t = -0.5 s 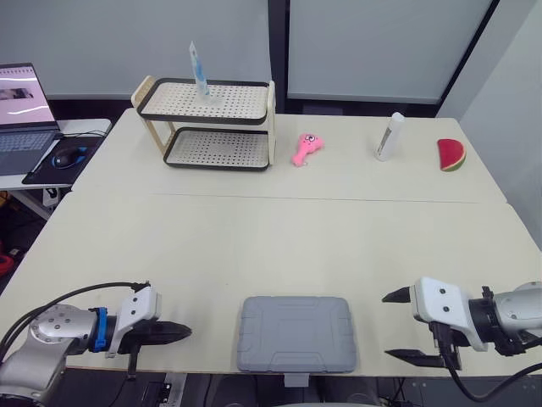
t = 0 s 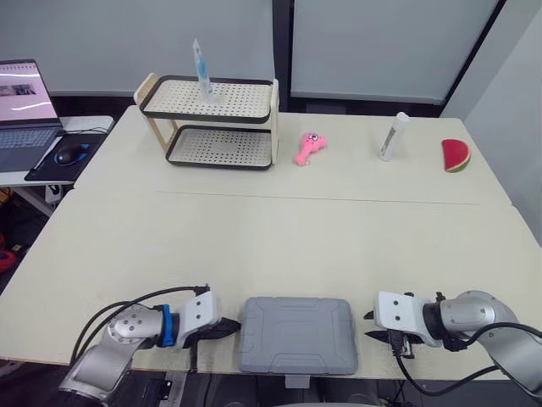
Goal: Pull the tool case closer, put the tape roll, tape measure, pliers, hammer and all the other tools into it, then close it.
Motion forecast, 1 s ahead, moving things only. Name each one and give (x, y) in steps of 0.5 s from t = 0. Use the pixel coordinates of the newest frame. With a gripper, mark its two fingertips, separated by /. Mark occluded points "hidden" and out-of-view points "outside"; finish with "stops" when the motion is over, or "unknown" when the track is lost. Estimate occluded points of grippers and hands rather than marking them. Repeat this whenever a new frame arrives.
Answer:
right gripper: (363, 317)/(364, 333) (359, 330)/(359, 333) (368, 323)/(368, 326)

